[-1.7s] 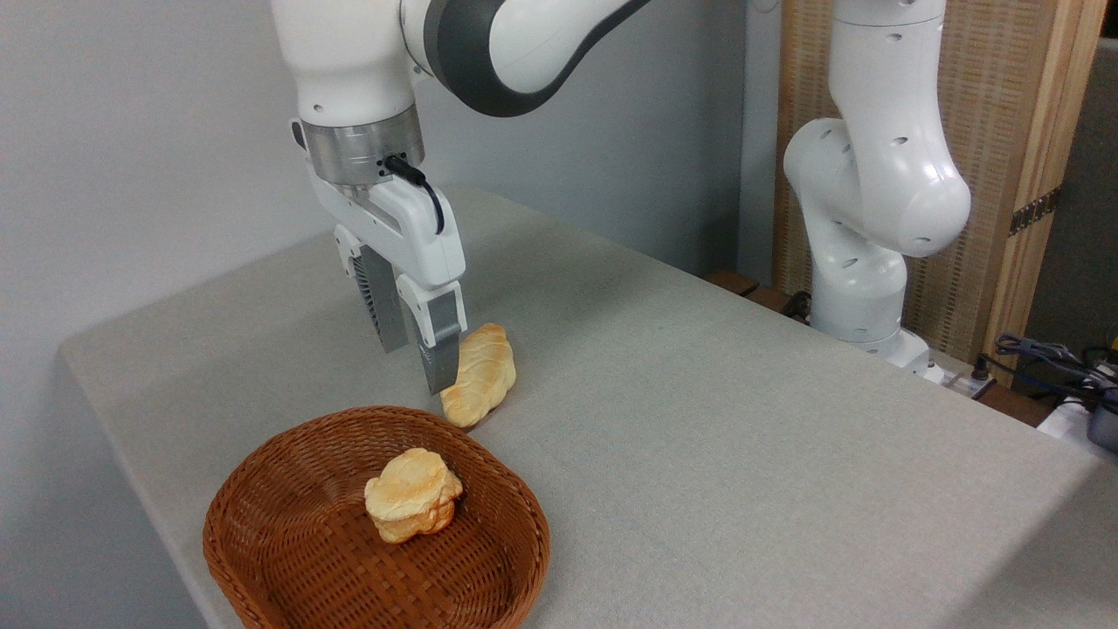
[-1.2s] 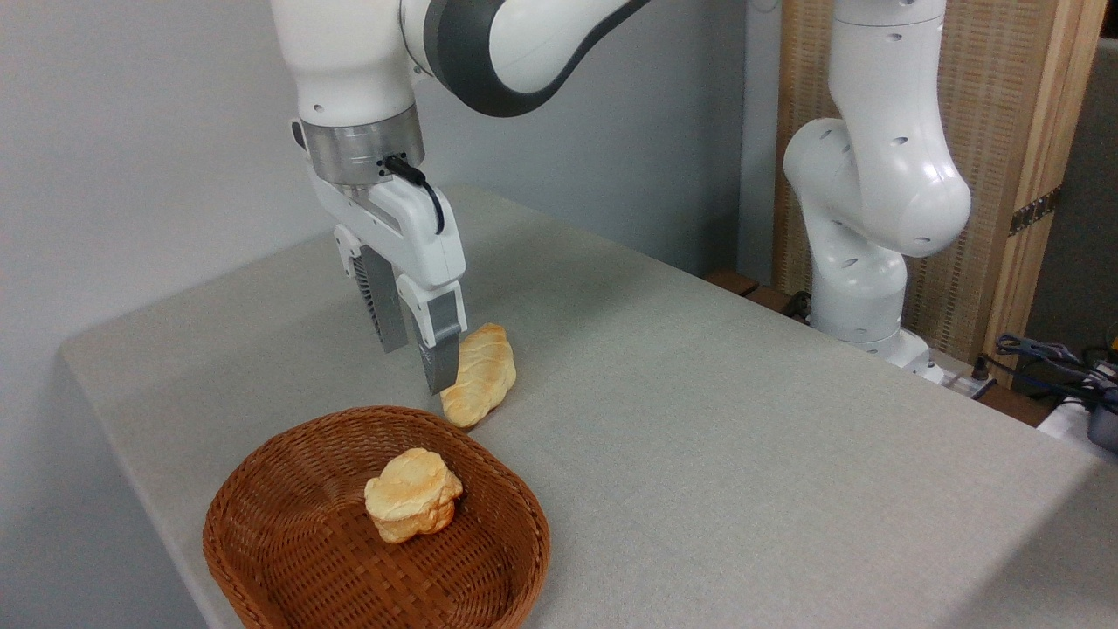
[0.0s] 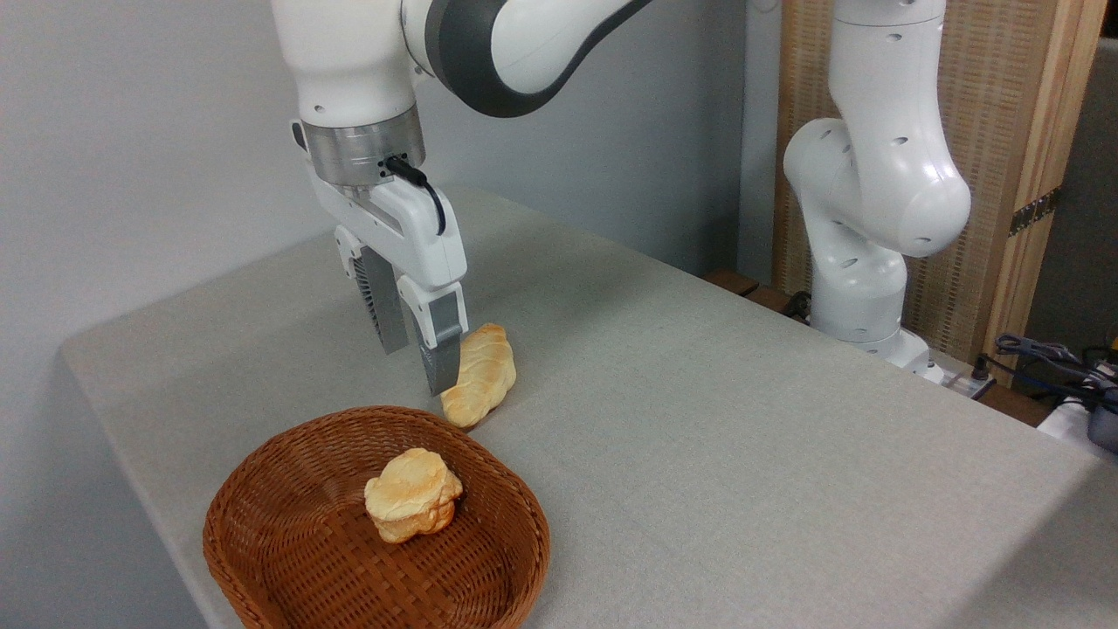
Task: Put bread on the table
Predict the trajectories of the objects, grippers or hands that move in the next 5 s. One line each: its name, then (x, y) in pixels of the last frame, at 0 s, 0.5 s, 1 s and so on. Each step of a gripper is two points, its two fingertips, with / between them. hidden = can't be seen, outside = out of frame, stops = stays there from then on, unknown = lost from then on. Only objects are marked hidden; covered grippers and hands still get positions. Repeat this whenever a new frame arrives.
round bread bun: (412, 494) (412, 494) (412, 494) (412, 494) (415, 497) (407, 494) (395, 476) (438, 429) (480, 381) (520, 394) (540, 406)
robot gripper: (397, 349)/(444, 390) (386, 370)/(442, 412) (377, 432)/(437, 477) (381, 460)/(437, 505) (391, 473)/(440, 516) (390, 478)/(434, 515) (380, 460)/(416, 490) (423, 412)/(459, 441) (465, 363)/(503, 391) (474, 372)/(517, 403) (465, 369)/(512, 403)

